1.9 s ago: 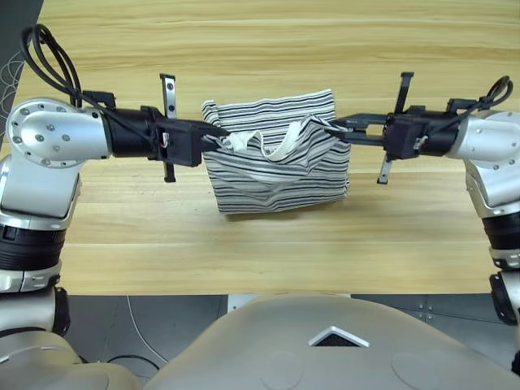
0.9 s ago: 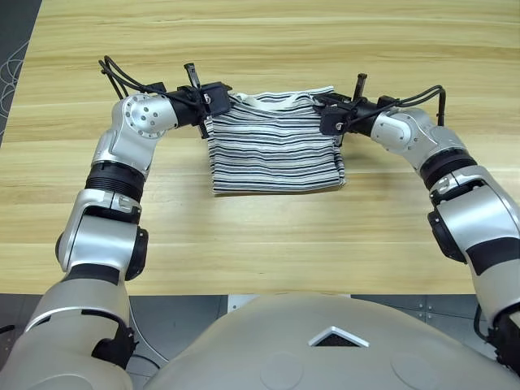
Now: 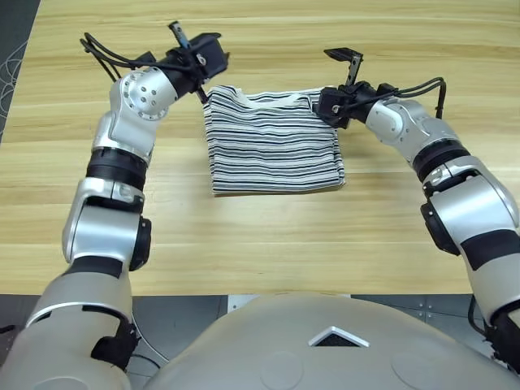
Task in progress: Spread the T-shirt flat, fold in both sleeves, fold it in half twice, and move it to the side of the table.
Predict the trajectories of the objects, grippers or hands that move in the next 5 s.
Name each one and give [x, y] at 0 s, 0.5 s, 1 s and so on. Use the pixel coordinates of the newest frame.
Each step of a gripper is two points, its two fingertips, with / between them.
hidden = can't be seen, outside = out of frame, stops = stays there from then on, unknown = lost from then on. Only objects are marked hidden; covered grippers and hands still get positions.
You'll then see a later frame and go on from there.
striped T-shirt: [275, 142] [275, 142] [276, 170] [278, 204] [278, 204] [277, 197] [292, 181] [319, 169] [327, 167] stops
left gripper: [221, 35]/[230, 54] [245, 118]/[246, 126] [261, 119]/[258, 126] [265, 154]/[262, 158] [229, 139]/[231, 149] [209, 120]/[214, 134] [207, 101]/[213, 116] [207, 90]/[213, 106] [214, 80]/[223, 101] [237, 164]/[238, 189] [260, 203]/[256, 227]
right gripper: [323, 51]/[311, 106] [318, 62]/[310, 111] [326, 135]/[323, 186] [323, 167]/[318, 216] [292, 157]/[287, 208] [264, 133]/[262, 185] [272, 99]/[272, 150] [317, 66]/[306, 123] [352, 11]/[321, 80] [395, 133]/[390, 186] [375, 174]/[378, 211]

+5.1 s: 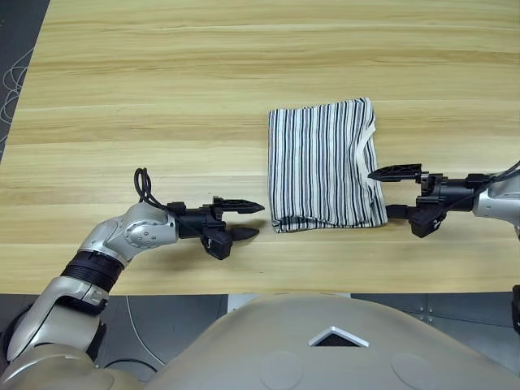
striped T-shirt: [327, 167] [323, 167] [319, 167] [317, 170] [312, 176] [307, 183] [305, 181] [303, 174] [302, 168] [297, 162] [293, 157]
left gripper: [265, 208]/[259, 232] [276, 202]/[272, 225] [282, 203]/[280, 220] [281, 213]/[279, 222] [282, 221]/[279, 229] [282, 229]/[280, 235] [278, 214]/[275, 220] [269, 183]/[267, 190] [263, 156]/[262, 162] [256, 137]/[256, 145] [245, 97]/[248, 115]
right gripper: [367, 175]/[371, 210] [355, 183]/[362, 212] [348, 196]/[355, 214] [349, 211]/[353, 217] [347, 215]/[351, 222] [344, 220]/[349, 226] [343, 208]/[347, 215] [342, 185]/[345, 194] [344, 155]/[345, 166] [340, 142]/[341, 154] [340, 124]/[337, 152]

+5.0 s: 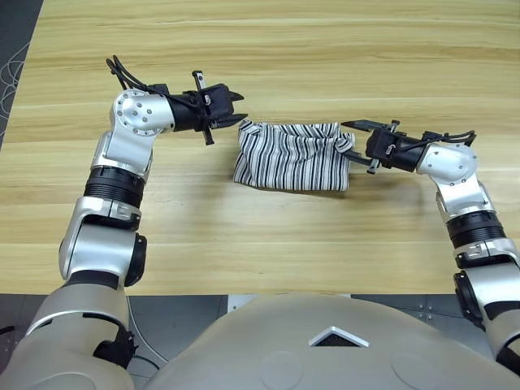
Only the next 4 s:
striped T-shirt: [293, 157] [293, 157] [293, 157] [293, 157] [293, 157] [295, 156] [310, 142] [485, 140] [513, 136]
left gripper: [245, 97]/[248, 115] [231, 77]/[237, 94] [237, 122]/[243, 140] [238, 134]/[244, 150] [246, 147]/[252, 162] [253, 153]/[259, 168] [258, 137]/[266, 155] [219, 74]/[233, 83] [180, 34]/[197, 37]
right gripper: [340, 124]/[337, 152] [374, 84]/[343, 124] [373, 37]/[331, 93] [311, 86]/[288, 129] [274, 112]/[264, 149] [274, 116]/[265, 151] [291, 102]/[282, 138] [478, 93]/[470, 127] [467, 6]/[516, 0]

